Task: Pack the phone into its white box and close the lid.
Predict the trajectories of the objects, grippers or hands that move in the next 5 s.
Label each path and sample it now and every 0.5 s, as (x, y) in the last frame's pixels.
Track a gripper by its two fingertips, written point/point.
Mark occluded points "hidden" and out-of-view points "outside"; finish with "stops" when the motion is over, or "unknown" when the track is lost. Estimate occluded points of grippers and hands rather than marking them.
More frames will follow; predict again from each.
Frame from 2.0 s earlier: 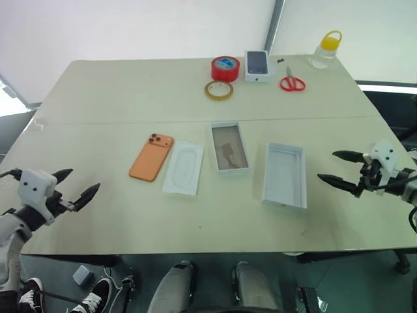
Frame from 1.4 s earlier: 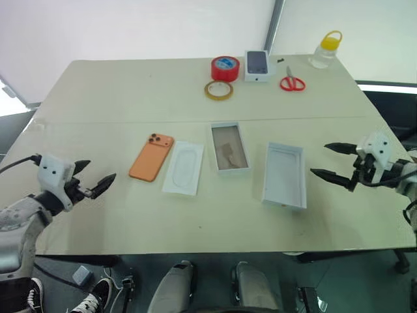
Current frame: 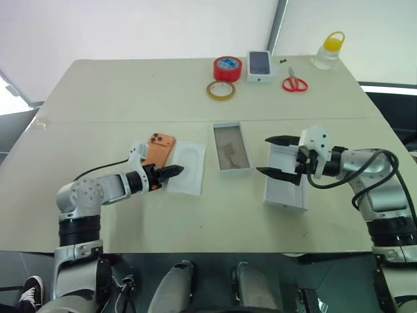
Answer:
white insert tray: (186, 168) (189, 166) (188, 164) (187, 151) (189, 145) (197, 138) (203, 153) (208, 163) stops
white box base with brown interior: (232, 149) (231, 149) (230, 149) (229, 150) (223, 157) (208, 165) stops
left gripper: (182, 170)/(184, 168) (180, 170)/(182, 168) (177, 167)/(179, 166) (175, 155)/(177, 154) (177, 150)/(178, 149) (185, 145)/(187, 143) (190, 157)/(193, 154) (181, 156)/(191, 154) (151, 145)/(170, 148) (139, 144)/(158, 150) (140, 141)/(159, 147)
right gripper: (265, 140)/(256, 168) (249, 144)/(242, 173) (229, 151)/(226, 179) (228, 162)/(226, 182) (223, 176)/(221, 182) (212, 175)/(210, 191) (239, 161)/(236, 185) (229, 151)/(226, 168) (206, 150)/(204, 154) (205, 163)/(204, 165) (206, 172)/(205, 174)

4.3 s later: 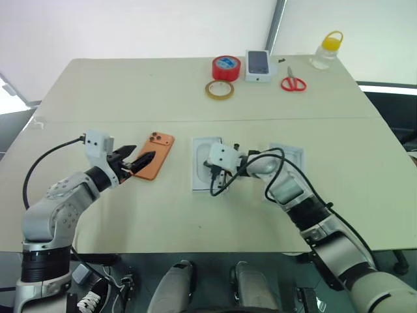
white insert tray: (209, 164) (208, 164) (209, 168) (209, 169) (208, 170) (208, 171) (208, 171) (208, 171) (207, 171) (204, 171) (203, 171)
white box base with brown interior: (208, 166) (208, 166) (210, 169) (209, 170) (208, 172) (207, 172) (207, 172) (207, 172) (207, 172) (204, 172) (203, 172)
white box lid with phone picture: (285, 176) (283, 175) (283, 175) (282, 175) (281, 174) (281, 174) (281, 175) (281, 175) (280, 175) (275, 174) (274, 174)
left gripper: (137, 145)/(156, 152) (141, 141)/(160, 147) (139, 140)/(158, 146) (125, 143)/(144, 144) (128, 153)/(136, 150) (136, 160)/(143, 156) (144, 164)/(151, 161) (147, 166)/(152, 164) (150, 165)/(153, 164) (145, 169)/(148, 167) (143, 169)/(145, 167)
right gripper: (205, 162)/(203, 164) (207, 165)/(205, 167) (205, 182)/(204, 184) (198, 148)/(197, 149) (170, 154)/(168, 156) (160, 161)/(159, 163) (159, 164)/(158, 166) (160, 165)/(159, 167) (162, 166)/(161, 168) (162, 145)/(160, 148) (190, 160)/(189, 170)

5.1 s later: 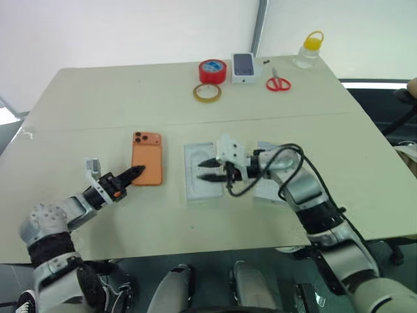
orange phone: (147, 158) (152, 150) (155, 153) (158, 151) (162, 147) (169, 148) (191, 156) (206, 164) (203, 166) (204, 166) (207, 167)
white insert tray: (203, 171) (206, 170) (205, 170) (202, 156) (200, 160) (200, 167) (203, 167) (205, 167) (203, 167) (205, 167) (207, 167)
white box base with brown interior: (203, 172) (206, 171) (205, 171) (202, 157) (200, 162) (200, 168) (203, 168) (205, 168) (203, 168) (205, 168) (207, 169)
white box lid with phone picture: (274, 174) (279, 175) (280, 175) (281, 175) (281, 175) (280, 175) (284, 176) stops
left gripper: (143, 169)/(145, 167) (149, 160)/(151, 158) (152, 162)/(155, 160) (155, 161)/(158, 159) (160, 157)/(162, 155) (167, 158)/(169, 157) (187, 166)/(190, 164) (196, 167)/(201, 163) (194, 171)/(200, 168) (163, 155)/(167, 153) (181, 161)/(184, 160)
right gripper: (197, 165)/(197, 177) (197, 187)/(200, 209) (200, 195)/(201, 201) (194, 177)/(193, 181) (193, 183)/(191, 186) (192, 187)/(192, 203) (219, 167)/(216, 183) (227, 159)/(222, 174) (223, 156)/(218, 171) (221, 150)/(220, 151) (225, 161)/(223, 163)

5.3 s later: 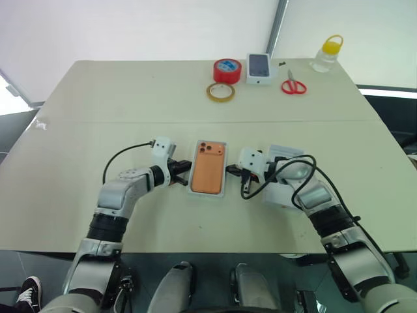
orange phone: (208, 168) (238, 168) (267, 174) stops
white insert tray: (208, 168) (238, 168) (268, 174) (272, 176) (270, 176) stops
white box base with brown interior: (208, 169) (238, 170) (268, 176) stops
white box lid with phone picture: (287, 178) (311, 182) (326, 184) (327, 183) (326, 181) (324, 179) (328, 178) (333, 177) stops
left gripper: (192, 164)/(194, 164) (221, 164)/(222, 163) (247, 171)/(248, 170) (248, 171)/(249, 170) (244, 169)/(245, 168) (240, 167)/(241, 166) (222, 158)/(224, 158) (204, 149)/(206, 149) (185, 144)/(195, 159) (178, 149)/(189, 174) (179, 155)/(187, 182)
right gripper: (227, 168)/(225, 170) (257, 167)/(256, 169) (285, 171)/(283, 173) (290, 176)/(288, 178) (289, 181)/(288, 183) (289, 186)/(287, 188) (292, 170)/(290, 172) (295, 153)/(293, 156) (314, 151)/(298, 163) (315, 161)/(303, 176) (308, 172)/(302, 181)

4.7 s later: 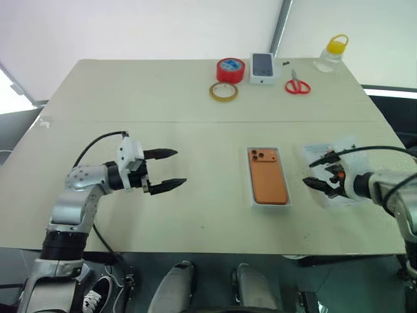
white box lid with phone picture: (334, 176) (334, 176) (334, 176) (335, 175) (330, 172) (306, 138) (263, 140) (234, 171) (235, 168) (240, 168) (257, 169)
left gripper: (178, 152)/(187, 179) (179, 156)/(188, 184) (181, 157)/(190, 185) (182, 159)/(192, 186) (182, 159)/(193, 186) (183, 155)/(193, 182) (184, 151)/(196, 175) (185, 146)/(198, 169) (210, 155)/(216, 164) (231, 160)/(233, 161) (251, 160)/(253, 161)
right gripper: (309, 166)/(302, 180) (307, 177)/(301, 182) (306, 177)/(301, 178) (307, 174)/(304, 174) (304, 170)/(302, 170) (288, 137)/(286, 137) (254, 138)/(252, 138) (229, 170)/(227, 170) (230, 163)/(228, 162) (240, 154)/(237, 152) (286, 134)/(281, 129)

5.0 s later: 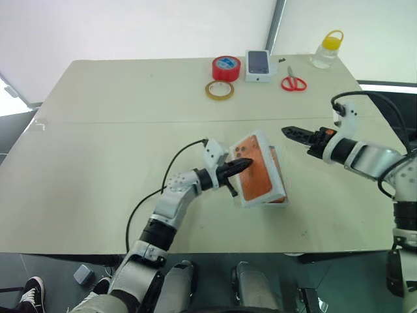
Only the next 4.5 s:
white box base with brown interior: (265, 176) (265, 176) (268, 177) (271, 178) (273, 178) (272, 177) (272, 177) (271, 177) (273, 177) (269, 177)
white box lid with phone picture: (257, 169) (251, 179) (254, 180) (259, 179) (267, 173) (270, 172) (274, 172) (271, 172) (274, 174) (269, 175)
left gripper: (251, 160)/(253, 161) (235, 158)/(237, 159) (223, 179)/(225, 181) (233, 173)/(235, 174) (242, 166)/(243, 168) (246, 162)/(248, 164) (250, 160)/(251, 162) (246, 160)/(247, 162) (255, 135)/(257, 136) (247, 146)/(250, 149)
right gripper: (286, 134)/(281, 129) (286, 152)/(284, 153) (274, 160)/(273, 161) (275, 164)/(274, 166) (285, 160)/(283, 161) (289, 162)/(288, 163) (292, 164)/(291, 166) (290, 160)/(289, 162) (278, 152)/(276, 153) (272, 156)/(271, 158)

